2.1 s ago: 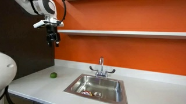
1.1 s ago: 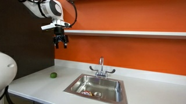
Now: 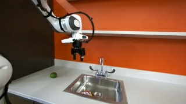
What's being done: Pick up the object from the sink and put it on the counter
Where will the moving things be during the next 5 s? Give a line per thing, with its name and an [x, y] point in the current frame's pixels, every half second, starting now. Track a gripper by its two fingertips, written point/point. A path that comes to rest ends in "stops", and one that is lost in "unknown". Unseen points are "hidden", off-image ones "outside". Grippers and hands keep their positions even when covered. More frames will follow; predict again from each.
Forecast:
gripper: [82, 61]/[75, 60] [85, 70]/[78, 68] [88, 78]/[81, 76] [88, 84]/[82, 81] [88, 87]/[81, 85] [88, 89]/[82, 86] [89, 91]/[83, 88] [89, 91]/[83, 88] [89, 93]/[83, 90] [87, 95]/[82, 92] [85, 95]/[84, 94]

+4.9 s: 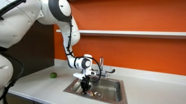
white and yellow snack bag: [87, 94] [87, 94] [87, 91] [86, 85] [85, 80] [84, 75] [78, 77] [71, 79] [64, 81] [59, 83] [58, 85]
gripper: [86, 95]/[84, 94] [84, 95]/[84, 95] [84, 91]/[84, 91] [86, 84]/[86, 84] [87, 79]/[87, 79] [83, 75]/[82, 75] [77, 74]/[77, 74] [69, 77]/[69, 77] [62, 80]/[62, 80] [58, 82]/[58, 82] [57, 84]/[55, 84]

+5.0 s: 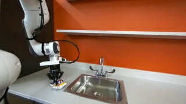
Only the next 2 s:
gripper: [57, 84]/[55, 84] [61, 82]/[53, 82] [65, 77]/[54, 78] [68, 74]/[59, 74] [73, 73]/[65, 72]

